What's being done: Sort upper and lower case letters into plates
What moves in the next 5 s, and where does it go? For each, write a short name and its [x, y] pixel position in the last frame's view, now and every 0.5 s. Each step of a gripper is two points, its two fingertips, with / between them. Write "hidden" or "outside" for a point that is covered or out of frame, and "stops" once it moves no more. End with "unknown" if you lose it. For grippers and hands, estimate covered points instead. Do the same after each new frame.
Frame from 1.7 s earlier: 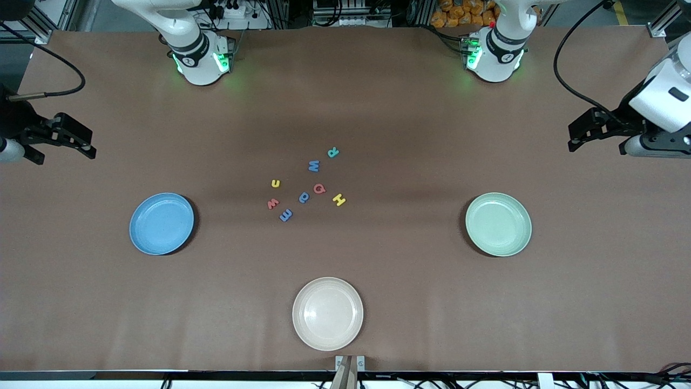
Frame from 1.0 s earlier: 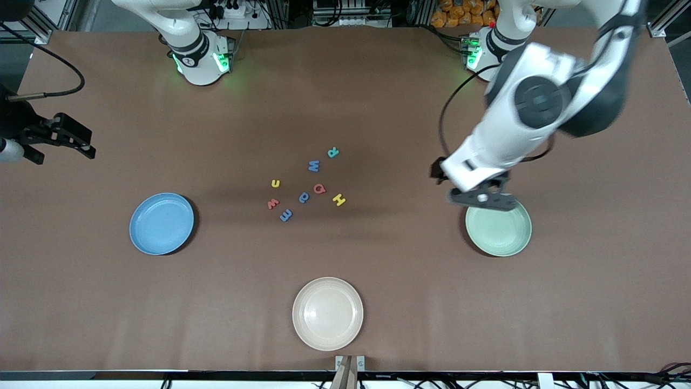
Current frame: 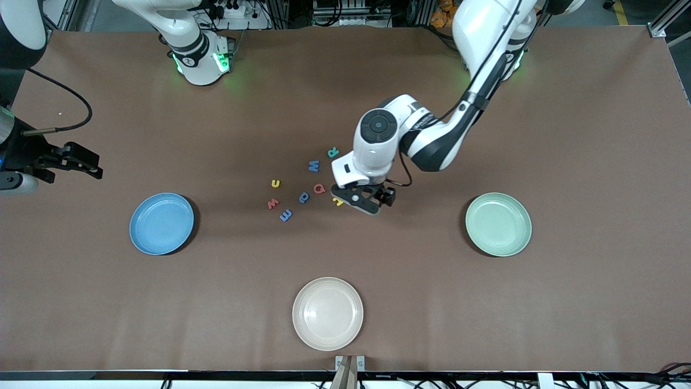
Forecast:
robot's left gripper: [351, 190]/[378, 204] [337, 190]/[360, 205] [330, 187]/[349, 201] [328, 188]/[345, 201] [330, 191]/[347, 204] [332, 196]/[348, 208] [330, 193]/[345, 205] [331, 196]/[344, 206] [338, 205]/[345, 211] [371, 218]/[381, 222] [467, 220]/[478, 223]
robot's right gripper: [57, 179]/[100, 175] [56, 183]/[97, 181] [50, 184]/[91, 183] [51, 183]/[91, 182] [51, 183]/[92, 182] [53, 180]/[93, 179] [74, 183]/[114, 181] [123, 203]/[157, 211] [155, 197]/[189, 203] [191, 198]/[222, 201] [242, 189]/[271, 191]

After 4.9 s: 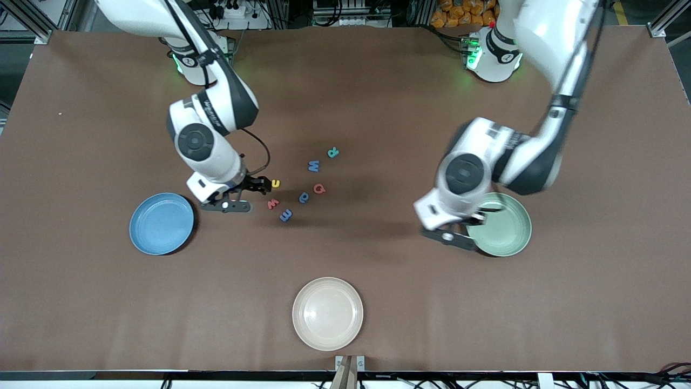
robot's left gripper: [446, 218]/[457, 221] [496, 221]/[508, 222] [495, 224]/[514, 226] [496, 222]/[530, 225] [458, 192]/[494, 192] [400, 162]/[433, 159] [365, 151]/[395, 151] [337, 144]/[364, 151] [329, 138]/[353, 151] [329, 140]/[349, 154] [325, 143]/[342, 155]
robot's right gripper: [233, 190]/[263, 191] [257, 186]/[286, 188] [258, 185]/[285, 187] [262, 182]/[289, 184] [262, 182]/[288, 183] [262, 181]/[288, 183] [263, 182]/[289, 184] [268, 183]/[286, 185] [273, 184]/[280, 185] [251, 188]/[259, 190] [189, 213]/[197, 216]

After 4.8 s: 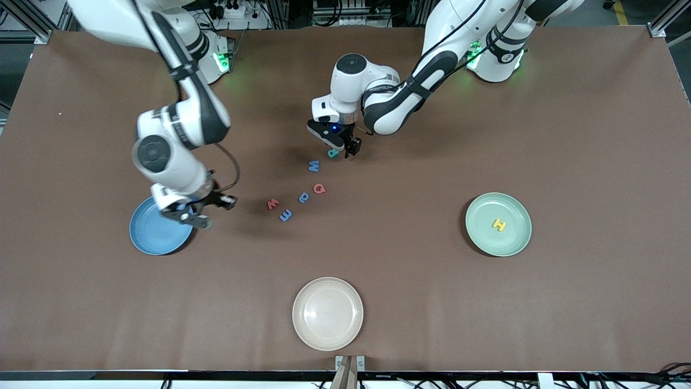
teal letter R: [333, 152] [333, 152] [333, 152] [333, 152] [333, 157] [358, 180] [419, 209] hidden hidden hidden hidden
robot's left gripper: [327, 143]/[345, 156] [324, 141]/[340, 153] [325, 144]/[339, 156] [326, 147]/[337, 156] [328, 153]/[334, 157] [351, 180]/[359, 184] [415, 210]/[424, 212] [470, 221]/[479, 222] [493, 221]/[502, 221] [481, 224]/[510, 222] [467, 230]/[500, 229]
robot's right gripper: [220, 204]/[228, 206] [160, 218]/[168, 220] [132, 219]/[147, 225] [131, 218]/[155, 230] [163, 218]/[185, 233] [202, 210]/[223, 229] [263, 201]/[281, 221] [285, 200]/[305, 218] [293, 194]/[314, 210] stops

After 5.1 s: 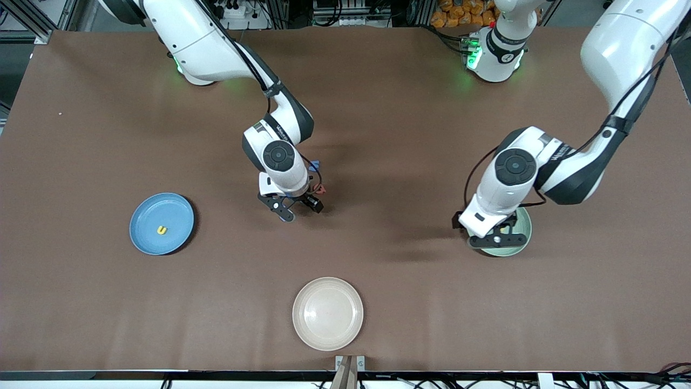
blue letter g: hidden [302, 199] hidden hidden hidden hidden [172, 231] hidden hidden hidden hidden
robot's left gripper: [463, 230]/[496, 229] [433, 230]/[465, 227] [414, 229]/[447, 224] [367, 212]/[398, 207] [318, 197]/[347, 192] [300, 183]/[328, 187] [305, 183]/[328, 193] [306, 185]/[324, 199] [306, 184]/[322, 200] [310, 180]/[325, 197] [312, 181]/[324, 195]
robot's right gripper: [294, 192]/[315, 208] [301, 195]/[310, 201] [299, 195]/[305, 199] [261, 209]/[268, 214] [199, 226]/[206, 231] [157, 229]/[164, 233] [150, 223]/[172, 236] [177, 219]/[201, 236] stops

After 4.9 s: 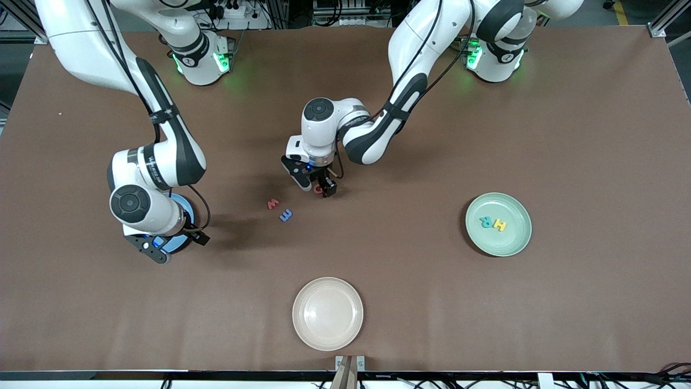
robot's left gripper: [312, 180]/[324, 195] [312, 181]/[324, 195] [313, 182]/[324, 194] [315, 185]/[327, 197] [316, 186]/[326, 196] [318, 188]/[326, 196] [324, 192]/[333, 199] [383, 212]/[396, 216] [462, 231]/[476, 232] [480, 228]/[494, 228] [479, 231]/[511, 230]
robot's right gripper: [179, 219]/[203, 237] [179, 219]/[203, 237] [179, 219]/[203, 237] [179, 219]/[202, 237] [179, 219]/[203, 237] [186, 220]/[209, 238] [224, 215]/[245, 233] [251, 202]/[271, 220] [257, 193]/[277, 210] stops

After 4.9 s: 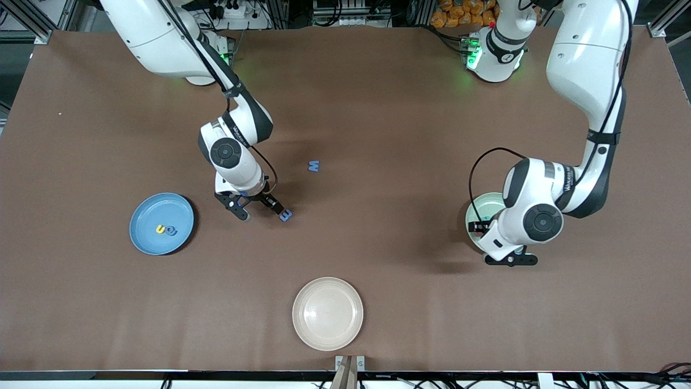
robot's left gripper: [477, 229]/[505, 229] [489, 234]/[522, 233] [490, 234]/[523, 233] [485, 234]/[519, 233] [421, 213]/[454, 218] [345, 178]/[375, 181] [302, 162]/[328, 165] [299, 163]/[320, 164] [302, 164]/[322, 164] [308, 165]/[317, 165] [313, 170]/[324, 170]
robot's right gripper: [258, 194]/[278, 210] [259, 194]/[278, 210] [269, 200]/[276, 206] [270, 204]/[275, 208] [227, 227]/[233, 232] [164, 231]/[170, 236] [144, 223]/[153, 229] [135, 217]/[158, 232] [146, 218]/[170, 233] [170, 222]/[192, 240] [191, 222]/[212, 241]

